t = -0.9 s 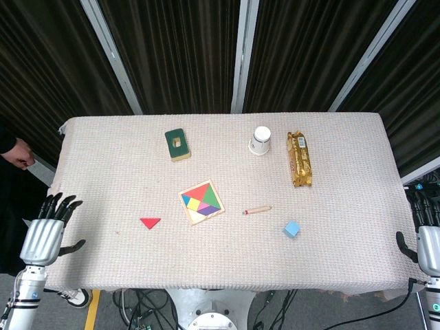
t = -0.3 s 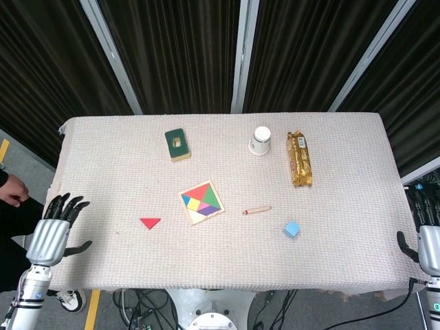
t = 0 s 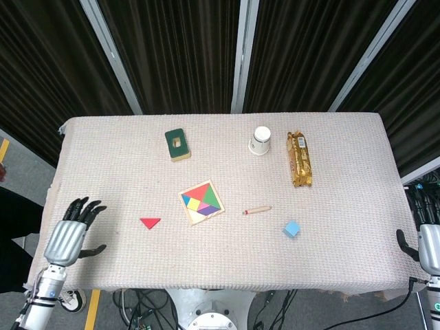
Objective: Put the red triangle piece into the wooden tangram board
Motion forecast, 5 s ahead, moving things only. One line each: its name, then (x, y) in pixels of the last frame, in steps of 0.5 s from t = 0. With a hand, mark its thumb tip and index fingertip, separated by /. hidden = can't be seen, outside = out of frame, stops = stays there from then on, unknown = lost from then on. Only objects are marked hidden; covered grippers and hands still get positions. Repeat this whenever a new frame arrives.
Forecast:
red triangle piece: (150, 223) (150, 223) (150, 223) (150, 223) (150, 222) (150, 221) (157, 220) (175, 217) (190, 216) (195, 216) (196, 216)
left robot hand: (106, 246)/(107, 207) (137, 243)/(142, 206) (150, 239)/(153, 204) (151, 232)/(152, 212) (151, 230)/(153, 214) (151, 230)/(153, 216) (158, 229)/(160, 214) (174, 225)/(178, 212) (187, 224)/(194, 212) (191, 223)/(198, 212) (193, 222)/(200, 211)
bystander's hand: (5, 173)/(2, 181) (7, 142)/(11, 147) (12, 147)/(18, 152) (38, 170)/(45, 175) (30, 166)/(36, 175) (7, 162)/(6, 170) (6, 159)/(4, 168) (8, 169)/(5, 177) outside outside (15, 163)/(13, 169)

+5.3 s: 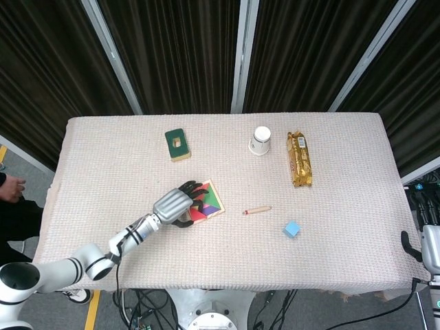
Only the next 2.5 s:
left robot hand: (193, 222)/(201, 211) (194, 221)/(201, 210) (192, 219)/(202, 207) (194, 213)/(203, 200) (197, 211)/(207, 193) (200, 211)/(210, 192)
bystander's hand: (25, 181)/(23, 189) (19, 179)/(19, 186) outside (3, 157)/(3, 163) outside outside

